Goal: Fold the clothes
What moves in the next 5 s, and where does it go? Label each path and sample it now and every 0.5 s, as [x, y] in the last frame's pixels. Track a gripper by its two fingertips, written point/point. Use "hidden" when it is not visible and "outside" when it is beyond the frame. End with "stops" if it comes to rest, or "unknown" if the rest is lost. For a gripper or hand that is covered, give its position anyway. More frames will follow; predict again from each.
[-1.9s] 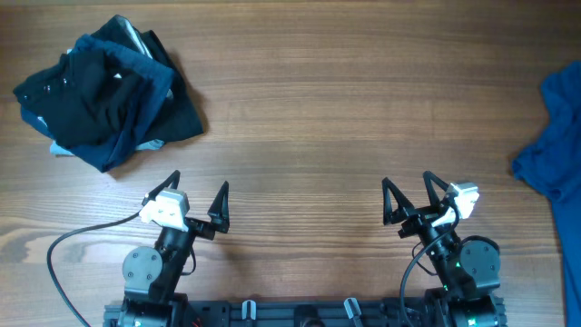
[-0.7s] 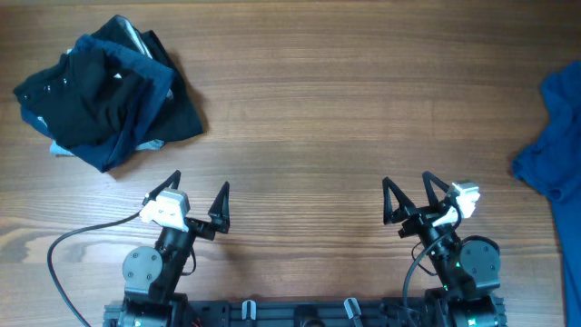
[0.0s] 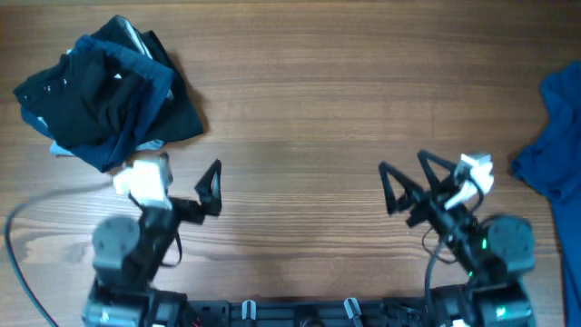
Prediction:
blue polo shirt: [561, 168] [561, 168] [561, 168] [549, 179] [490, 200] [414, 209] [414, 209] [418, 209] [407, 204] [340, 186] [319, 181]
robot's left gripper: [168, 151]/[216, 157] [174, 118]/[223, 114] [179, 121]/[227, 119] [179, 121]/[227, 119] [170, 118]/[221, 116] [153, 113]/[208, 110] [294, 152]/[325, 171] [325, 200]/[342, 222] [301, 157]/[301, 157] [237, 128]/[237, 128] [197, 114]/[197, 114]
robot's right gripper: [383, 161]/[418, 151] [438, 75]/[475, 98] [511, 118]/[540, 145] [513, 155]/[513, 155] [364, 112]/[365, 112] [284, 151]/[299, 145] [402, 120]/[420, 127] [405, 121]/[425, 129] [404, 122]/[429, 131] [396, 162]/[422, 170] [377, 191]/[397, 198]

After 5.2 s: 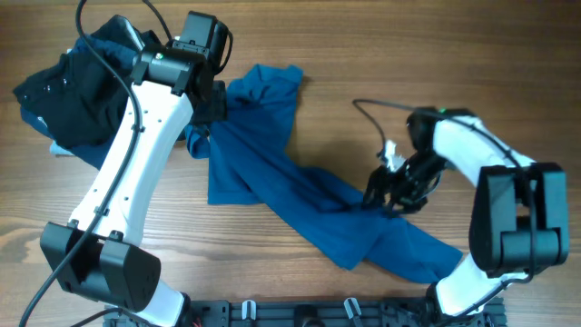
blue polo shirt: [310, 179] [297, 161] [296, 141] [291, 141] [290, 141] [297, 139] [309, 136] stops
robot's left gripper: [197, 112]/[198, 112] [197, 111]/[199, 111] [205, 109]/[210, 109] [205, 110]/[212, 109] [202, 116]/[212, 116] [218, 167]/[234, 166] [226, 166]/[247, 165] [211, 180]/[232, 176] [211, 157]/[232, 161] [222, 160]/[237, 166] [220, 163]/[220, 163]
robot's right gripper: [362, 211]/[381, 217] [359, 175]/[359, 176] [397, 126]/[413, 136] [375, 180]/[390, 191] [378, 192]/[378, 192] [379, 128]/[379, 128] [375, 101]/[375, 101] [375, 100]/[375, 100] [375, 100]/[375, 101] [378, 98]/[378, 98] [381, 97]/[381, 97]

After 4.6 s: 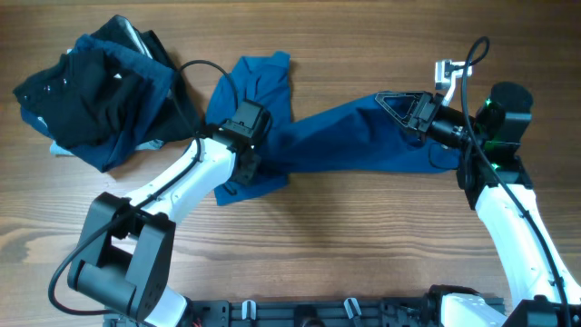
blue polo shirt: [311, 134] [309, 136] [306, 139] [308, 141] [311, 143] [309, 143] [302, 141] [297, 139] stops
robot's left gripper: [222, 164]/[238, 170] [211, 166]/[211, 166] [200, 127]/[200, 127] [199, 130]/[210, 132] [201, 138]/[226, 143] [205, 143]/[233, 149] [207, 150]/[235, 157] [221, 169]/[253, 176] [222, 170]/[245, 175] [219, 162]/[235, 167] [231, 153]/[251, 165]
robot's right gripper: [378, 98]/[378, 98] [383, 96]/[383, 96] [386, 117]/[386, 117] [421, 165]/[428, 171] [399, 199]/[413, 208] [392, 183]/[402, 192] [406, 189]/[407, 189] [412, 156]/[412, 156] [408, 144]/[408, 144] [408, 143]/[408, 143] [408, 139]/[409, 140]

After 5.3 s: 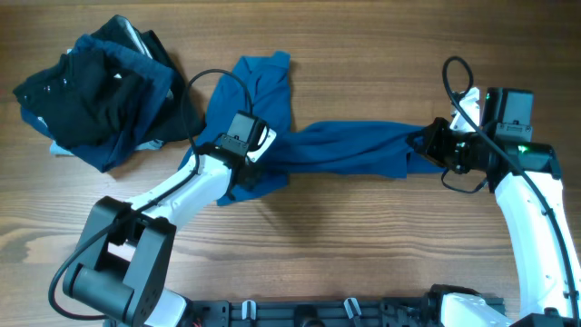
blue polo shirt: [292, 139] [334, 130] [360, 166] [415, 206] [418, 209] [418, 208] [418, 208] [418, 208] [418, 208] [416, 207] [402, 199]
robot's left gripper: [242, 165]/[243, 165] [230, 123]/[230, 123] [224, 121]/[224, 121] [219, 83]/[239, 100] [311, 127]/[334, 159] [337, 238]/[345, 273] [347, 251]/[348, 262] [342, 204]/[342, 204] [348, 250]/[353, 281] [345, 266]/[345, 277] [329, 224]/[329, 224]
robot's right gripper: [409, 138]/[409, 138] [482, 104]/[482, 104] [579, 95]/[579, 95] outside outside stops

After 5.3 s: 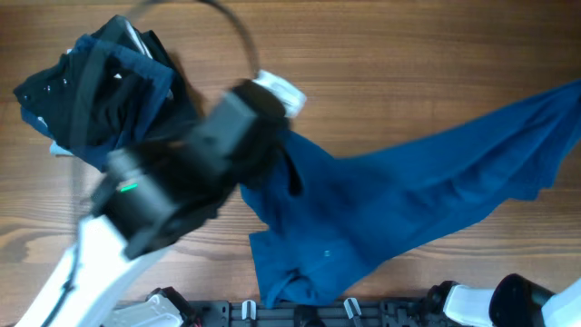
blue polo shirt: [392, 193] [311, 167] [331, 155] [377, 111] [386, 25] [359, 111] [359, 111] [359, 111] [358, 112] [357, 115] [356, 119]
robot's left gripper: [258, 127]/[258, 128] [130, 73]/[130, 73] [71, 81]/[72, 81] outside outside [203, 24]/[224, 35] [161, 36]/[216, 52] [228, 111]/[264, 119] [265, 149]/[269, 150] [259, 171]/[259, 171] [266, 201]/[266, 201]
robot's right gripper: outside outside outside outside outside [558, 84]/outside [535, 85]/[561, 106] [463, 138]/[489, 159] [458, 142]/[484, 164] [485, 152]/[511, 180] [485, 193]/[501, 215]

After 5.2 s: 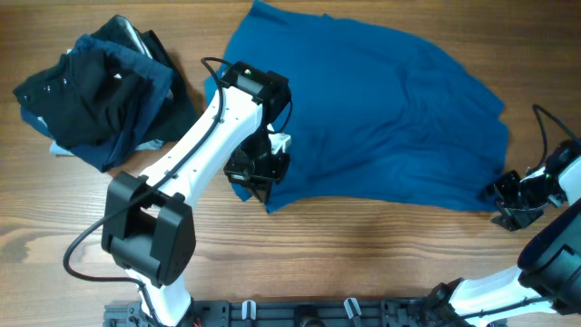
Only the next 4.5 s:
blue polo shirt: [356, 120] [356, 122] [355, 124] [352, 125] [350, 126] [350, 125] [354, 113] [355, 105] stops
robot's left gripper: [266, 201]/[266, 201] [269, 208]/[269, 208] [278, 242]/[278, 242] [261, 218]/[280, 222] [276, 271]/[295, 276] [270, 260]/[270, 260] [237, 151]/[237, 151] [247, 85]/[254, 88] [218, 111]/[261, 125] [251, 132]/[270, 138]
robot's right gripper: [479, 198]/[492, 218] [541, 172]/[542, 173] [545, 166]/[545, 166] [531, 163]/[531, 163] [531, 164]/[531, 164] [531, 164]/[531, 164] [534, 150]/[534, 151] [525, 131]/[530, 140] [497, 131]/[512, 157] [424, 145]/[441, 162]

